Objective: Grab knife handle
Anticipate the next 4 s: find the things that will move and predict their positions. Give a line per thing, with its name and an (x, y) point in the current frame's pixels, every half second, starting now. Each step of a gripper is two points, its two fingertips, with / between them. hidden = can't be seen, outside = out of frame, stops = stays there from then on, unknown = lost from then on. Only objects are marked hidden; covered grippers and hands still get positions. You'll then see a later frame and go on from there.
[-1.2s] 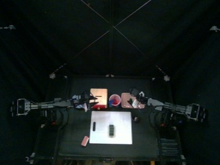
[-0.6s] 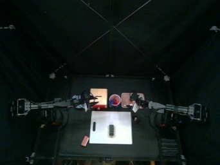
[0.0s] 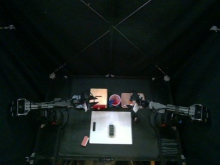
robot's right gripper: (126, 106)/(129, 100) (127, 107)/(130, 100) (127, 107)/(130, 100) (126, 109)/(129, 103) (125, 114)/(127, 108) (122, 119)/(124, 112) (121, 116)/(123, 108) (119, 105)/(122, 98) (115, 103)/(118, 96)

